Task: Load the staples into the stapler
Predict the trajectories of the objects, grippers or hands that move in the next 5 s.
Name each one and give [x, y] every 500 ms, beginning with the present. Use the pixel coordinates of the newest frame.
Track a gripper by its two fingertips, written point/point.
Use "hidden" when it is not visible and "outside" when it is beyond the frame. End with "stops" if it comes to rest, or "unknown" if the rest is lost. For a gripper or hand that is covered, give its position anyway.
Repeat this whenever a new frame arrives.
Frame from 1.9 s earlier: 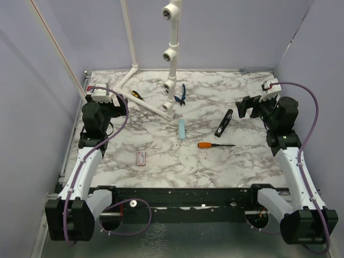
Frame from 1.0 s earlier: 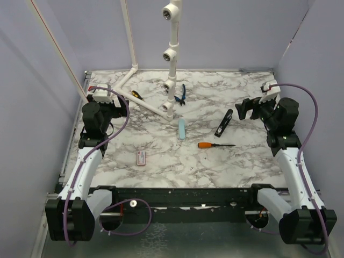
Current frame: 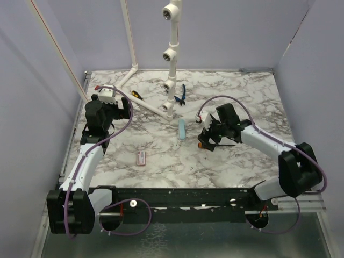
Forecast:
red and white staple box: [141, 158] [141, 158] [141, 158] [141, 158] hidden hidden hidden [155, 152] stops
orange-handled screwdriver: [216, 145] [219, 147] [224, 151] [227, 153] stops
robot's left gripper: [111, 101]/[130, 103] [111, 101]/[130, 104] [121, 113]/[136, 124] [134, 142]/[140, 159] [130, 151]/[134, 168] [137, 155]/[139, 165] [147, 150]/[149, 161] [151, 145]/[155, 161] [149, 147]/[152, 156] [158, 142]/[159, 160] [142, 132]/[148, 149]
robot's right gripper: [202, 146]/[208, 132] [200, 149]/[203, 141] [212, 151]/[212, 149] [212, 153]/[214, 144] [211, 153]/[214, 144] [210, 151]/[214, 141] [209, 147]/[212, 138] [209, 149]/[213, 140] [209, 150]/[213, 140] [205, 150]/[208, 140] [184, 147]/[186, 133]

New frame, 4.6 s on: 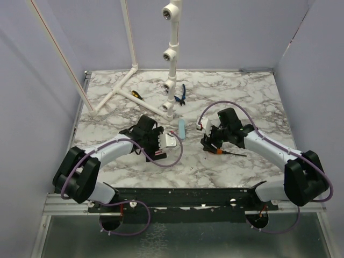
red and white staple box: [157, 152] [157, 151] [157, 150] [159, 150] [160, 149] [163, 148] stops
robot's left gripper: [157, 140]/[159, 158] [143, 135]/[149, 152] [153, 143]/[156, 157] [153, 144]/[156, 155] [155, 147]/[156, 153] [161, 145]/[162, 150] [163, 144]/[164, 150] [163, 145]/[164, 151] stops
robot's right gripper: [203, 149]/[206, 138] [179, 145]/[182, 131] [174, 144]/[180, 137] [177, 139]/[182, 136] [175, 141]/[179, 141] [172, 144]/[174, 145] [170, 143]/[172, 144] [167, 143]/[169, 144] [167, 144]/[169, 145] [166, 145]/[168, 146] [165, 145]/[167, 147]

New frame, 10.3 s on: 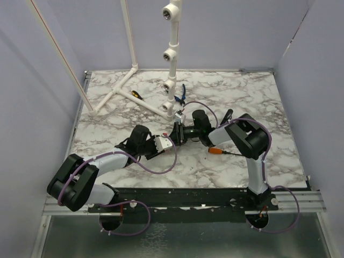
light blue stapler: [182, 130] [182, 130] hidden hidden hidden [176, 130] [175, 130] [174, 130] stops
robot's right gripper: [162, 145]/[165, 146] [161, 145]/[164, 146] [161, 145]/[163, 146] [159, 146]/[162, 146] [160, 146]/[163, 146] [162, 148]/[166, 148] [164, 151]/[169, 152] [166, 151]/[170, 152] [165, 149]/[169, 150] stops

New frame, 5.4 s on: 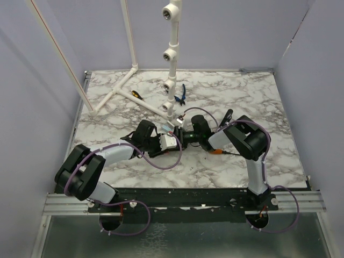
robot's left gripper: [163, 147]/[165, 154] [164, 146]/[165, 154] [162, 142]/[165, 158] [152, 140]/[155, 156] [150, 143]/[151, 159] [153, 144]/[153, 156] [154, 145]/[154, 154] [154, 147]/[154, 153] stops
robot's right gripper: [162, 149]/[165, 150] [161, 151]/[164, 153] [163, 151]/[168, 151] [167, 151]/[171, 147] [169, 151]/[172, 142] [166, 156]/[168, 145] [163, 154]/[165, 145] [164, 152]/[164, 147] [167, 153]/[167, 147] [170, 153]/[170, 147] [172, 152]/[172, 147]

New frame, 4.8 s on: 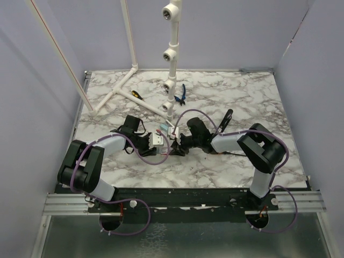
black stapler: [224, 123] [224, 123] [224, 123] [224, 123] [224, 123] [224, 123] [224, 123] [218, 125] [213, 127] [206, 134] [206, 138]
robot's left gripper: [156, 148]/[156, 153] [155, 148]/[156, 153] [154, 142]/[155, 154] [153, 136]/[156, 150] [152, 125]/[159, 138] [151, 124]/[159, 136] [151, 124]/[159, 137] [155, 128]/[162, 142] [170, 127]/[174, 142] [184, 124]/[187, 138] [193, 128]/[194, 141]
robot's right gripper: [171, 152]/[171, 147] [174, 153]/[174, 147] [174, 157]/[174, 143] [183, 142]/[188, 128] [212, 119]/[226, 113] [224, 117]/[240, 116] [222, 118]/[231, 118] [221, 118]/[225, 117] [214, 125]/[216, 122] [210, 133]/[210, 128] [210, 137]/[210, 132]

